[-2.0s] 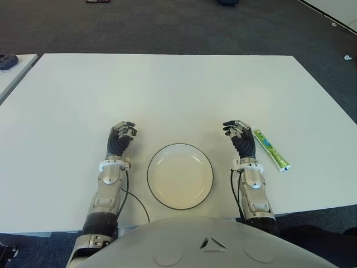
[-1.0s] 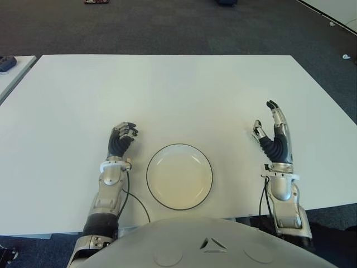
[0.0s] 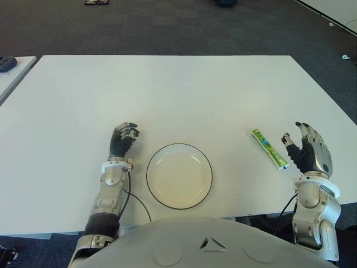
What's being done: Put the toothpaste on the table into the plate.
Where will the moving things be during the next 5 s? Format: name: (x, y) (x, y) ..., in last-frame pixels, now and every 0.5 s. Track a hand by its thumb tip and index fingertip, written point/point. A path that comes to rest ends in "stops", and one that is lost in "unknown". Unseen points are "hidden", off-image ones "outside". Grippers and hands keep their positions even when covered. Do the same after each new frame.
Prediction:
right robot hand: (286, 133)/(296, 123) (288, 135)/(297, 125) (287, 137)/(297, 127) (284, 138)/(294, 130) (269, 135)/(278, 127) (255, 134)/(262, 126) (253, 133)/(260, 126) (251, 135)/(258, 127) (250, 136)/(257, 129) (252, 137)/(260, 131) (257, 137)/(267, 132)

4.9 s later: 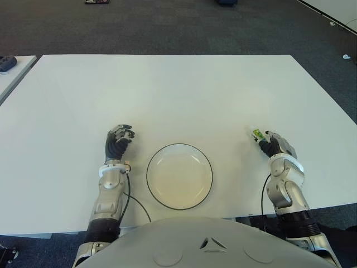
green toothpaste tube: (269, 149) (269, 149) (269, 149) (269, 149) (269, 149) (269, 149) (269, 148) (271, 146) (271, 146) (272, 146) (277, 146)
right robot hand: (255, 137)/(266, 132) (264, 134)/(274, 130) (266, 135)/(276, 131) (262, 137)/(272, 133) (259, 139)/(269, 135) (257, 140)/(267, 135) (256, 141)/(266, 134) (255, 139)/(265, 132) (253, 136)/(263, 129) (254, 135)/(264, 128) (257, 135)/(266, 128)

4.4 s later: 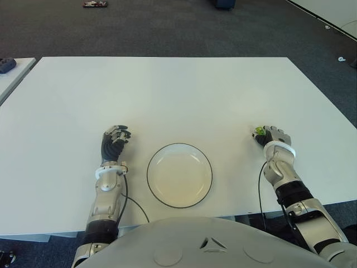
green toothpaste tube: (272, 146) (276, 146) (280, 147) (284, 147) (280, 148) (275, 149) (271, 148) (269, 143) (270, 135) (259, 126) (226, 127)
right robot hand: (253, 135)/(264, 128) (256, 135)/(266, 128) (260, 135)/(267, 128) (263, 136)/(269, 127) (263, 136)/(269, 127) (262, 135)/(268, 126) (258, 136)/(265, 127) (256, 131)/(262, 121) (257, 122)/(263, 111) (244, 111)/(249, 99) (209, 119)/(206, 103)

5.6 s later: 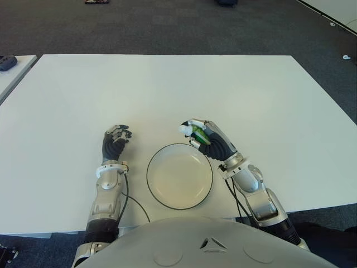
green toothpaste tube: (208, 142) (197, 151) (192, 157) (190, 161) (185, 167) (183, 170) stops
right robot hand: (190, 139)/(184, 123) (180, 150)/(171, 135) (177, 159)/(167, 146) (177, 165)/(166, 146) (172, 162)/(165, 142) (172, 156)/(167, 137) (188, 144)/(186, 123) (208, 131)/(210, 106) (228, 118)/(234, 90) (231, 117)/(237, 96) (229, 119)/(234, 108)

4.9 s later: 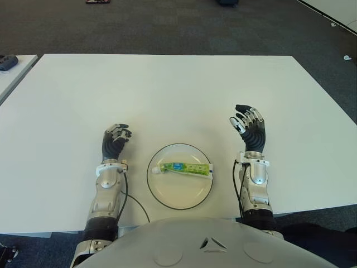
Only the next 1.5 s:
right robot hand: (230, 118)/(236, 106) (225, 124)/(228, 114) (226, 128)/(223, 120) (226, 131)/(220, 125)

